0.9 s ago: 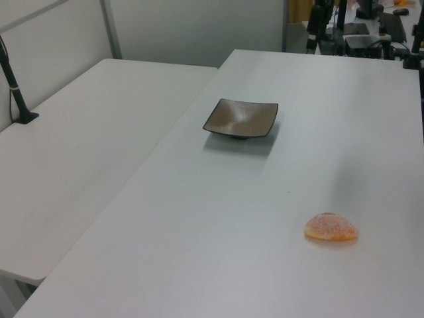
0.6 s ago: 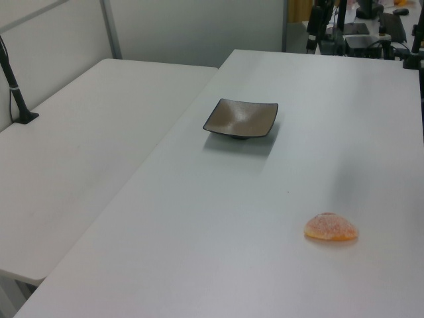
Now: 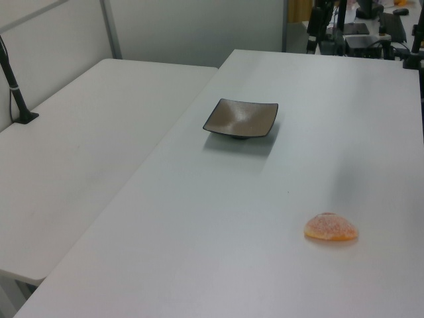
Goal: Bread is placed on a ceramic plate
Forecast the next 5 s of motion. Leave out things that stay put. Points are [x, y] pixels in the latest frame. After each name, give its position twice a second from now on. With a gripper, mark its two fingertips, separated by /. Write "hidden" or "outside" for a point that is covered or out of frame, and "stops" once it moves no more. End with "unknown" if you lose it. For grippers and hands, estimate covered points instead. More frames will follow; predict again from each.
sugared bread roll: [331, 227] [331, 227] [331, 227] [331, 227] [331, 227] [331, 227] [331, 227] [331, 228] [331, 229] [328, 221] [328, 163]
gripper: [320, 42]/[312, 51] [320, 59]/[314, 70] [328, 72]/[334, 85] [333, 102]/[347, 118] [334, 149]/[349, 168] [332, 185]/[342, 207] [326, 211]/[334, 234] [328, 219]/[337, 244] [329, 225]/[336, 244] [329, 229]/[331, 235] [329, 171]/[330, 176]

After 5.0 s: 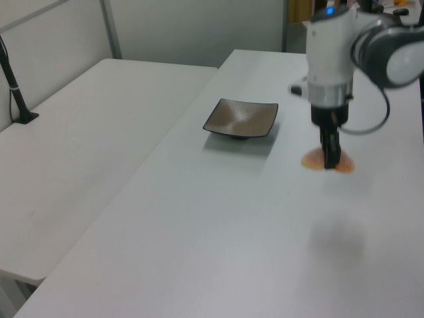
sugared bread roll: [328, 160] [324, 100] [304, 76] [269, 75] [247, 95] [242, 112] [239, 119] stops
gripper: [329, 169]/[331, 174] [326, 104]/[327, 107] [307, 83]/[306, 86] [268, 77]/[267, 80] [247, 98]/[246, 101] [243, 115]/[242, 119] [246, 108]/[239, 123] [244, 86]/[236, 100] [280, 53]/[267, 63] [333, 34]/[317, 44] [345, 37]/[331, 48]

